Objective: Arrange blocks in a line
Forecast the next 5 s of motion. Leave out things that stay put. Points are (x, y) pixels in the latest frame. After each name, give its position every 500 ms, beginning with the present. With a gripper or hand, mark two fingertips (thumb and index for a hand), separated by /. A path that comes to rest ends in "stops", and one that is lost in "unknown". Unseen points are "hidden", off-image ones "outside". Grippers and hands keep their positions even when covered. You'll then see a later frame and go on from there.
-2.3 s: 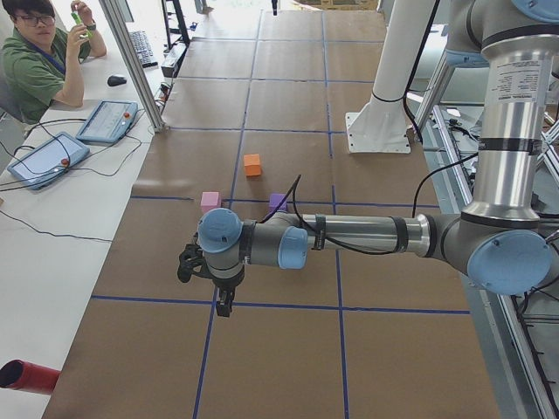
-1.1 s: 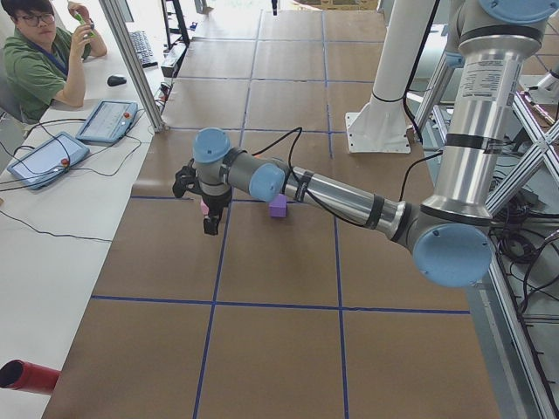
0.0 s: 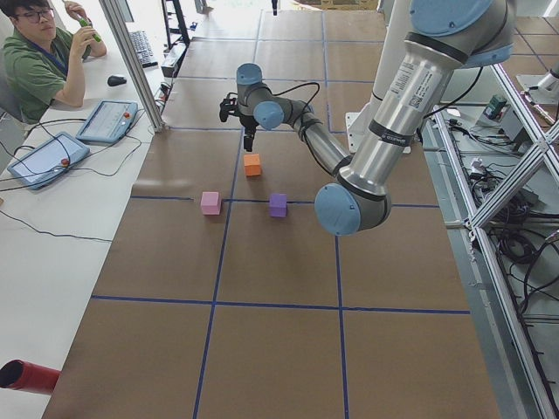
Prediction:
orange block: (252, 165) (252, 165) (252, 165) (252, 165) (252, 165) (252, 162) (252, 156) (246, 153) (226, 156) (233, 172) (239, 188)
green and pink reacher tool: (88, 29) (89, 30) (89, 31) (90, 35) (89, 51) (90, 66) (92, 68) stops
left black gripper: (248, 151)/(249, 148) (249, 157)/(250, 152) (251, 163)/(252, 157) (250, 166)/(251, 160) (248, 170)/(249, 163) (248, 169)/(249, 162) (249, 161)/(250, 155) (243, 157)/(244, 151) (221, 160)/(225, 154) (228, 177)/(231, 170) (235, 193)/(238, 186)
human hand on the left: (86, 30)/(94, 31) (90, 32)/(99, 33) (93, 34)/(105, 36) (92, 35)/(109, 38) (88, 36)/(107, 37) (86, 38)/(103, 39) (90, 42)/(103, 47) (92, 45)/(104, 52) stops
human hand on the right: (76, 13)/(72, 17) (73, 16)/(76, 21) (71, 20)/(80, 25) (68, 27)/(81, 30) (72, 36)/(84, 37) (78, 41)/(90, 43) (83, 44)/(95, 48) (88, 46)/(99, 52) stops

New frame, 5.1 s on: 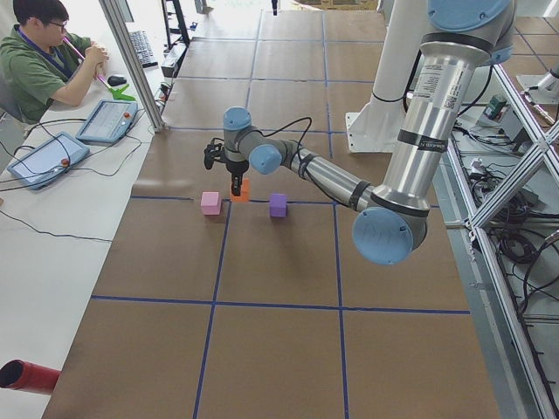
orange block: (240, 190) (246, 194) (249, 198) (248, 202) stops
left black gripper: (236, 196)/(238, 189) (242, 200)/(244, 192) (245, 204)/(247, 197) (245, 207)/(246, 199) (245, 206)/(246, 198) (235, 200)/(238, 193) (227, 212)/(229, 206) (234, 259)/(236, 253) (241, 306)/(243, 300) (244, 313)/(246, 307) (245, 318)/(247, 312)

